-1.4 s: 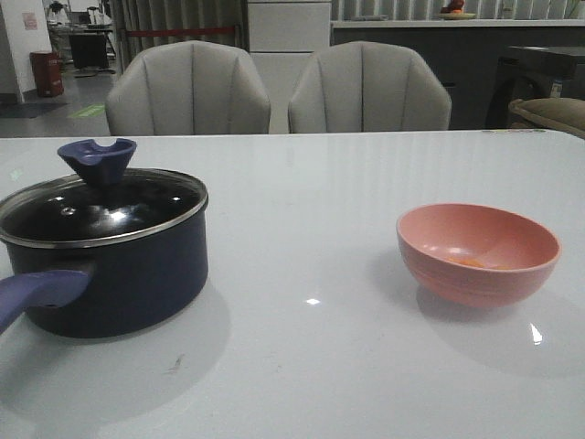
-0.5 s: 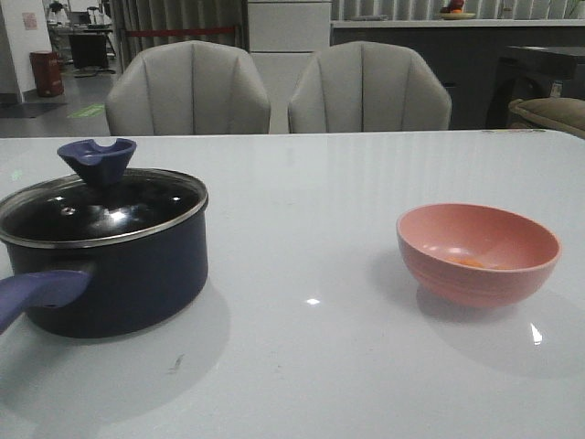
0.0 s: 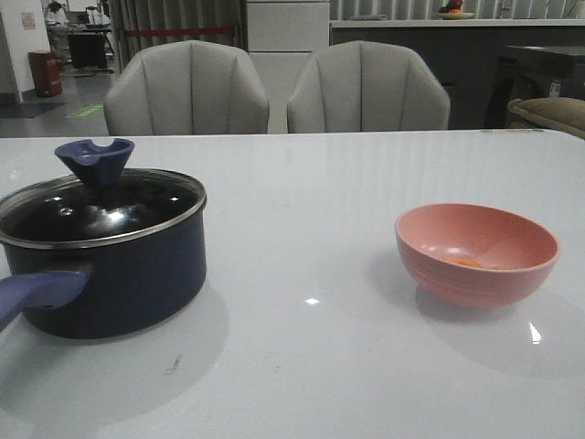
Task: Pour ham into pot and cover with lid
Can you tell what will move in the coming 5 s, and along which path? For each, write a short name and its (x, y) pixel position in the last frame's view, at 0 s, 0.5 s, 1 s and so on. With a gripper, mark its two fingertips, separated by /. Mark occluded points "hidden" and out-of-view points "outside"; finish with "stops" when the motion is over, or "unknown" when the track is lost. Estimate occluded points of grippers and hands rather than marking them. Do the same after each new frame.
glass lid with blue knob: (101, 199) (101, 199) (101, 199) (101, 199) (101, 199) (101, 199) (101, 199) (101, 199) (44, 153) hidden hidden
left gripper: outside outside outside outside outside outside (51, 151)/(147, 156) (61, 162)/(143, 167) (19, 119)/(69, 119) outside outside

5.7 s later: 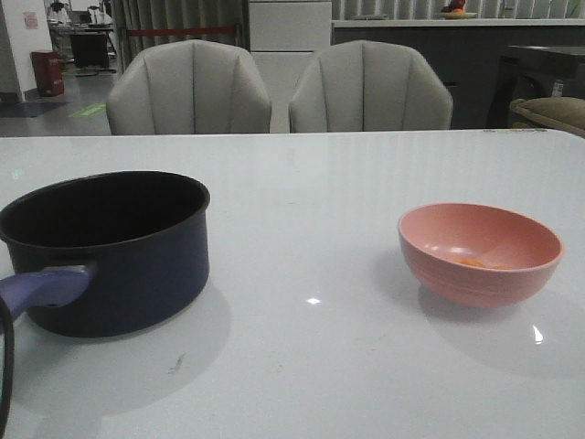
pink bowl: (479, 254) (479, 254) (479, 254) (479, 254) (479, 254) (479, 254) (479, 254) (478, 253) (460, 215) (433, 174) (246, 81)
orange ham slices: (476, 266) (476, 266) (476, 266) (476, 266) (476, 266) (476, 266) (476, 266) (476, 265) (458, 229) (431, 189) (245, 113)
right gripper: outside outside outside outside outside outside outside (545, 203)/(583, 212) (513, 187)/(545, 195) (474, 165)/(500, 174) (285, 72)/(312, 78)

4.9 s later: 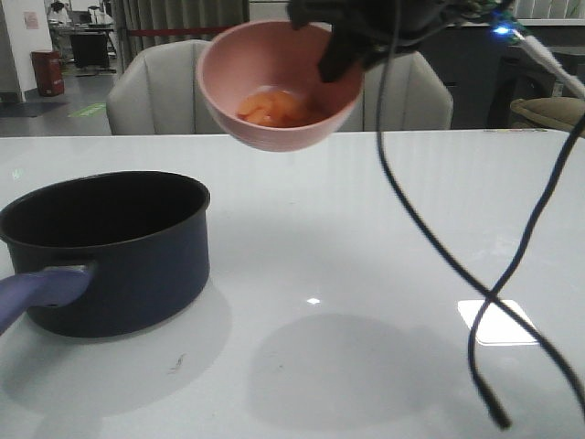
pink bowl: (280, 85) (144, 70) (90, 122) (104, 108) (114, 89) (192, 100) (397, 128) (447, 200) (448, 225) (449, 250) (449, 259)
orange ham slices: (277, 111) (149, 120) (110, 194) (132, 238) hidden hidden hidden hidden hidden hidden hidden
right gripper: (326, 75)/(353, 82) (161, 62)/(192, 66) (121, 167)/(137, 157) (129, 158)/(148, 149) (129, 107)/(161, 113) (241, 90)/(268, 101) (430, 125)/(458, 135) (483, 177)/(512, 185) (496, 129)/(527, 139) (509, 81)/(543, 94) (574, 46)/(583, 53)

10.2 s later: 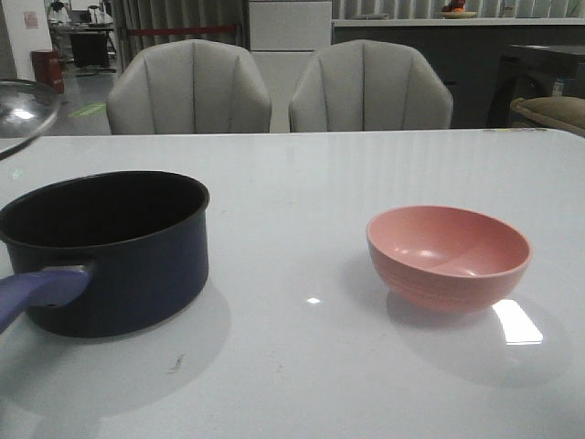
glass lid with blue knob: (5, 117) (90, 161) (99, 182) (100, 190) (101, 198) stops
left gripper: outside (42, 126)/(115, 134) (55, 149)/(128, 156) (54, 152)/(133, 160) (53, 152)/(137, 161) (33, 42)/(123, 46) outside outside outside outside outside

